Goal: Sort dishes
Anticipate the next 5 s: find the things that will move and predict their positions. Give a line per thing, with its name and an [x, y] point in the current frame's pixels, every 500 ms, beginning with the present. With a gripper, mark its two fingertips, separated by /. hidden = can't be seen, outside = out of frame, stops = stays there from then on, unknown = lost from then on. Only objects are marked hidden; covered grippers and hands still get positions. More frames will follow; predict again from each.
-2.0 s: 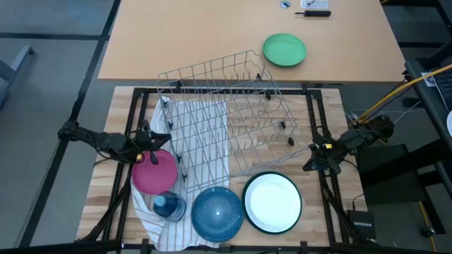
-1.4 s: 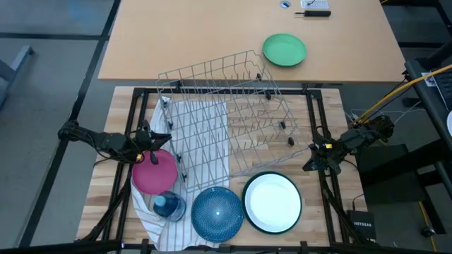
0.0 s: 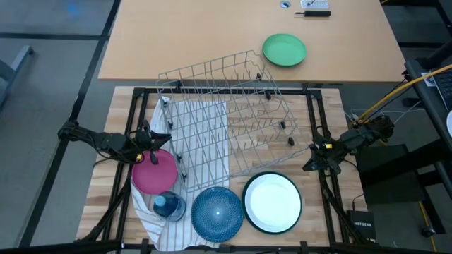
robot's right gripper: [303, 171]/[303, 170] [303, 171]/[303, 170] [299, 164]/[299, 163] [298, 161]/[298, 160] [298, 161]/[297, 160] [294, 139]/[294, 138] [289, 137]/[289, 137] [278, 150]/[278, 150] [273, 160]/[273, 159] [279, 157]/[278, 155] [273, 187]/[272, 186]

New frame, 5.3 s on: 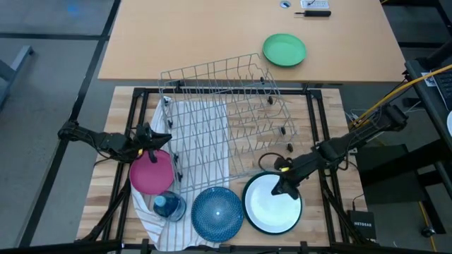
robot's right gripper: [272, 194]/[272, 193] [285, 184]/[286, 183] [286, 178]/[287, 177] [284, 179]/[287, 176] [284, 180]/[288, 175] stops

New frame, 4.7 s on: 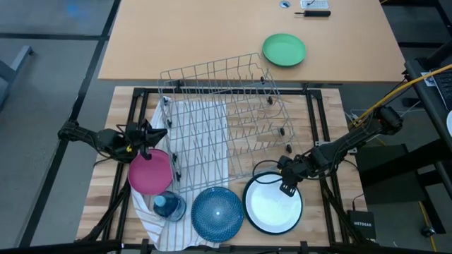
robot's right gripper: [284, 184]/[287, 178] [284, 183]/[287, 178] [283, 184]/[284, 182] [285, 188]/[286, 186] [283, 185]/[284, 182] [286, 189]/[287, 187] [291, 198]/[292, 196] [292, 204]/[292, 202] [288, 209]/[288, 207] [283, 211]/[284, 208] [284, 212]/[284, 209]

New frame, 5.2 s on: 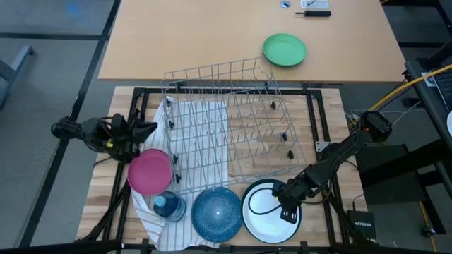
robot's left gripper: [158, 125]/[158, 126] [179, 136]/[179, 137] [186, 141]/[186, 143] stops
robot's right gripper: [283, 211]/[284, 209] [287, 217]/[289, 211] [295, 216]/[298, 211] [296, 210]/[299, 205] [293, 208]/[296, 203] [278, 212]/[281, 208] [270, 216]/[273, 212] [271, 214]/[274, 210] [282, 201]/[286, 197] [285, 196]/[289, 192] [285, 195]/[289, 191]

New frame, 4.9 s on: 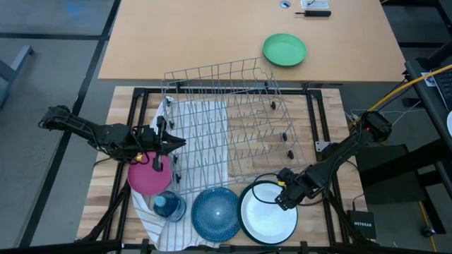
robot's left gripper: [186, 141]/[186, 143] [186, 141]/[186, 143] [186, 141]/[186, 143] [186, 141]/[186, 143] [186, 141]/[186, 143] [186, 145]/[186, 147] [186, 146]/[186, 148] [186, 145]/[186, 147] [205, 165]/[205, 167] [217, 188]/[217, 189] [227, 192]/[226, 194]

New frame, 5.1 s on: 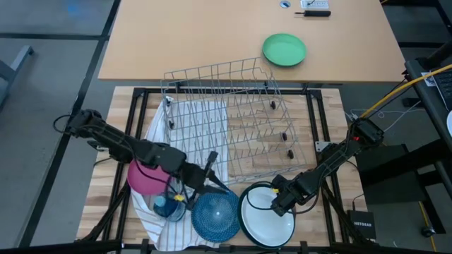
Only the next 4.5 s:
robot's left gripper: [229, 192]/[228, 194] [234, 214]/[233, 215] [239, 230]/[238, 231] [249, 218]/[248, 219] [248, 219]/[244, 223] [244, 223]/[240, 227] [241, 220]/[237, 224] [241, 217]/[237, 220] [244, 217]/[241, 218] [243, 217]/[242, 217]

